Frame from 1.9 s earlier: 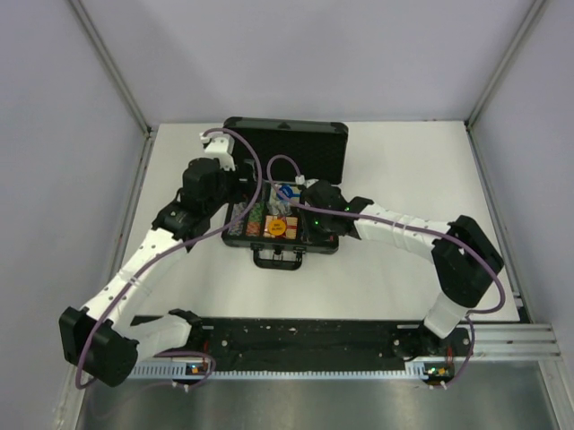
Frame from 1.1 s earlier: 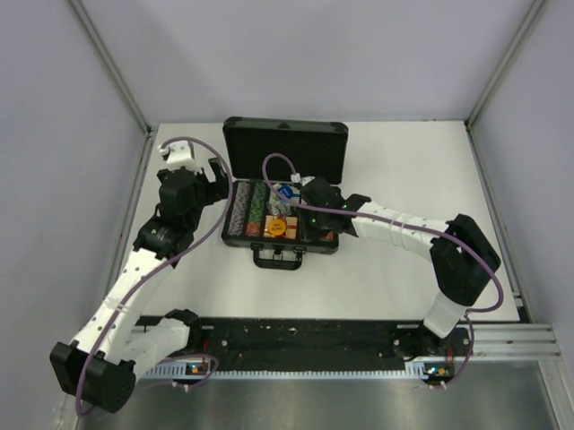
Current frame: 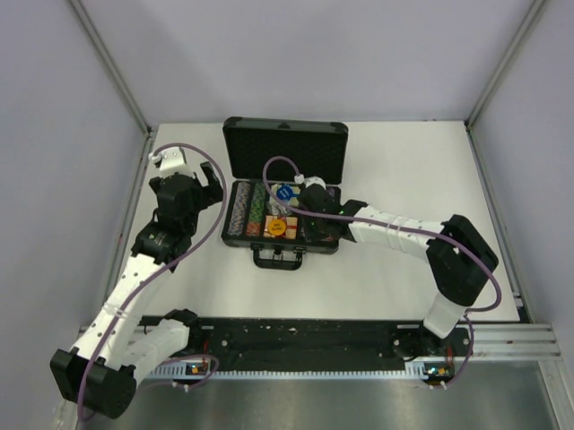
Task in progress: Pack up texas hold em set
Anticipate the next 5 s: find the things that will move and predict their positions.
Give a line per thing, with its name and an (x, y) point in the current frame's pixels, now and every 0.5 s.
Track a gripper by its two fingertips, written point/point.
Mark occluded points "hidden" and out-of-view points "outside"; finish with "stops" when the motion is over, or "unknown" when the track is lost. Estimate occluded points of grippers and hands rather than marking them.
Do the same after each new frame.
robot's left gripper: (183, 190)/(216, 180) (182, 192)/(214, 181) (181, 193)/(214, 182) (180, 194)/(212, 182) (181, 195)/(213, 184) (185, 199)/(216, 187) (188, 203)/(219, 192) (196, 202)/(226, 192) (200, 202)/(230, 194) (211, 203)/(240, 198) (249, 212)/(272, 210)
robot's right gripper: (307, 233)/(307, 233) (308, 236)/(311, 236) (305, 233)/(313, 233) (310, 221)/(321, 222) (369, 209)/(389, 219) (362, 206)/(383, 214) (360, 207)/(377, 213) (362, 207)/(374, 211) (362, 206)/(373, 210) (362, 199)/(373, 204) (367, 207)/(378, 213)

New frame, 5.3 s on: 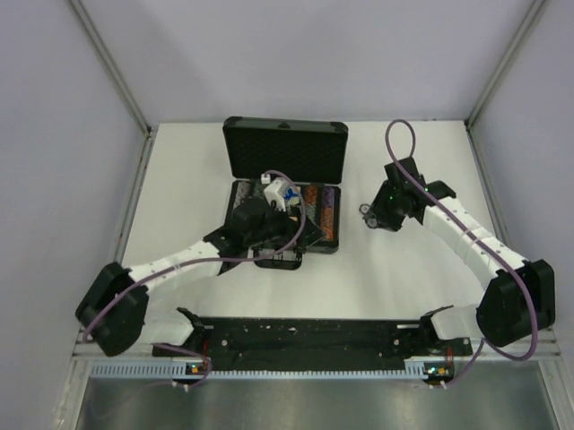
blue and white poker chip: (371, 221) (369, 219) (368, 217) (364, 217) (343, 227) hidden hidden hidden hidden hidden (309, 235)
robot's left gripper: (304, 228)/(325, 232) (347, 222)/(368, 227) (358, 221)/(366, 222) (364, 217)/(365, 217) (353, 226)/(354, 227) (310, 236)/(311, 238) (304, 237)/(304, 239) (303, 230)/(304, 232) (304, 231)/(306, 235) (299, 224)/(302, 229) (296, 208)/(299, 214)
robot's right gripper: (367, 218)/(378, 224) (362, 221)/(372, 229) (360, 219)/(370, 227) (362, 213)/(371, 222) (368, 208)/(386, 223) (388, 211)/(407, 227) (389, 213)/(407, 228) (389, 217)/(407, 231) (389, 219)/(406, 233) (388, 219)/(406, 233) (384, 221)/(401, 234)

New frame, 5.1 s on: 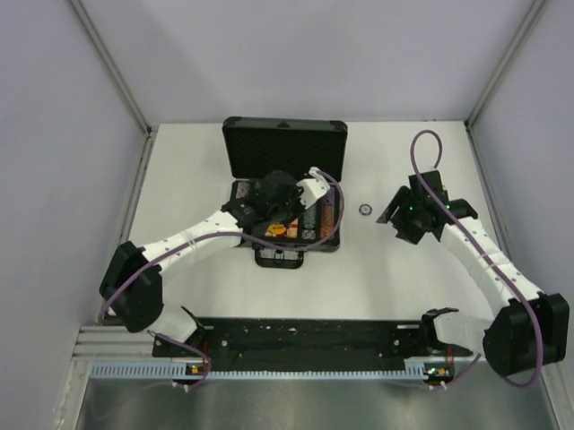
blue and white poker chip: (365, 210) (365, 210) (365, 210) (365, 210) (368, 211) (363, 208) stops
robot's left gripper: (295, 205)/(299, 211) (254, 186)/(280, 200) (234, 191)/(266, 198) (231, 193)/(263, 199) (219, 192)/(252, 196) stops
robot's right gripper: (380, 221)/(397, 234) (362, 211)/(379, 223) (359, 202)/(375, 214) (361, 206)/(375, 215) (362, 209)/(375, 217) (362, 210)/(372, 216) (355, 203)/(364, 210) (351, 199)/(369, 210) (348, 198)/(368, 208) (354, 203)/(367, 209) (351, 204)/(367, 211)

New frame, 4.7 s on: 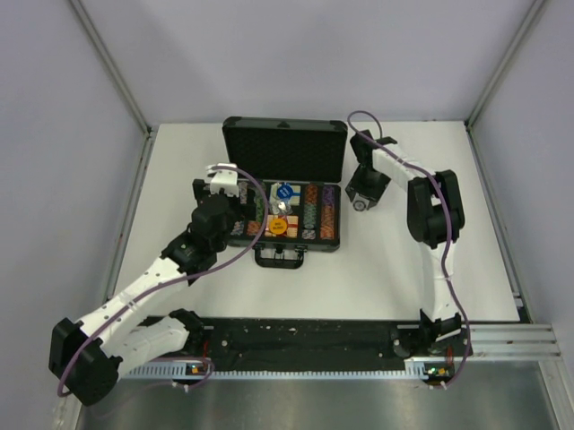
blue and white poker chip: (359, 205) (359, 205) (359, 209) (364, 220) (369, 227) (374, 225) (375, 223) (373, 221) (371, 221) (362, 227) (319, 240)
robot's left gripper: (217, 190)/(251, 193) (216, 190)/(250, 193) (220, 190)/(254, 195) (244, 195)/(275, 201) (283, 208)/(310, 217) (330, 225)/(350, 227) (357, 225)/(371, 223) (368, 223)/(377, 222) (369, 223)/(370, 223) (360, 229)/(361, 229) (310, 245)/(311, 245)
robot's right gripper: (353, 203)/(367, 210) (354, 207)/(364, 211) (355, 206)/(364, 210) (359, 225)/(369, 229) (365, 225)/(375, 230) (370, 220)/(380, 227) (371, 220)/(380, 228) (367, 218)/(376, 226) (366, 218)/(374, 226) (368, 202)/(386, 216) (372, 210)/(389, 219)

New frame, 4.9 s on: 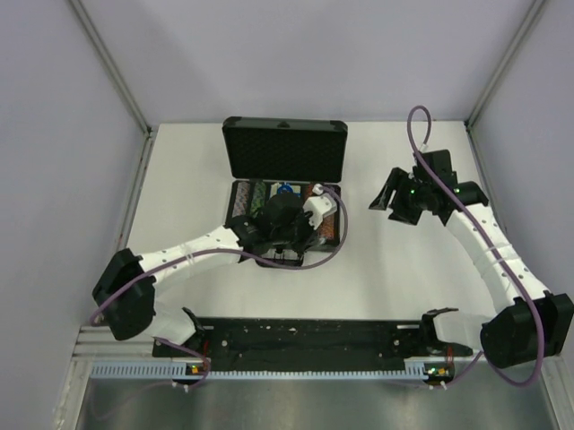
black poker case with hinged lid: (283, 188) (283, 188) (283, 188) (283, 188) (283, 188) (283, 188) (283, 188) (283, 188) (283, 187) (282, 190) (281, 201)
blue and white poker chip: (319, 240) hidden hidden (309, 231) stops
robot's left gripper: (318, 241)/(318, 242) (305, 244)/(305, 245) (304, 242)/(304, 242) (304, 231)/(304, 232) (304, 230)/(305, 234) (304, 224)/(308, 232) (276, 201)/(286, 210) (217, 186)/(250, 188) (209, 191)/(242, 188) (206, 191)/(240, 188) (196, 190)/(230, 182)
robot's right gripper: (372, 206)/(389, 215) (372, 210)/(389, 219) (373, 210)/(389, 218) (372, 212)/(388, 220) (372, 215)/(388, 223) (373, 215)/(389, 223) (361, 181)/(382, 188) (338, 138)/(357, 137) (335, 136)/(344, 134) (340, 140)/(342, 139) (342, 172)/(353, 167)

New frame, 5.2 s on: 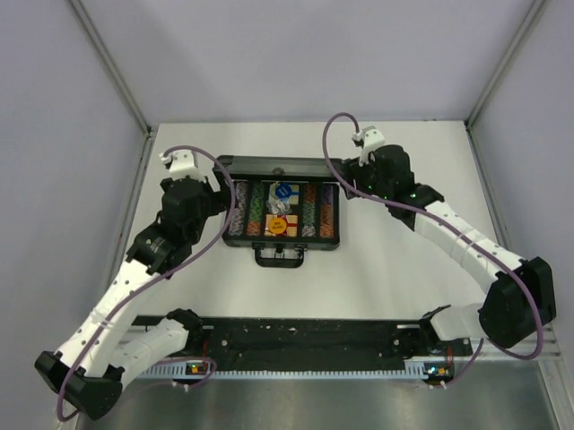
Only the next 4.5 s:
robot's left gripper: (198, 192)/(231, 185) (201, 198)/(233, 189) (202, 207)/(232, 196) (216, 232)/(240, 220) stops
robot's right gripper: (342, 182)/(359, 175) (345, 207)/(365, 200) (330, 237)/(344, 229) (288, 269)/(291, 265) (278, 271)/(284, 261) (275, 277)/(280, 265) (274, 265)/(277, 257) (275, 262)/(276, 260) (275, 248)/(275, 248) (277, 239)/(278, 238)

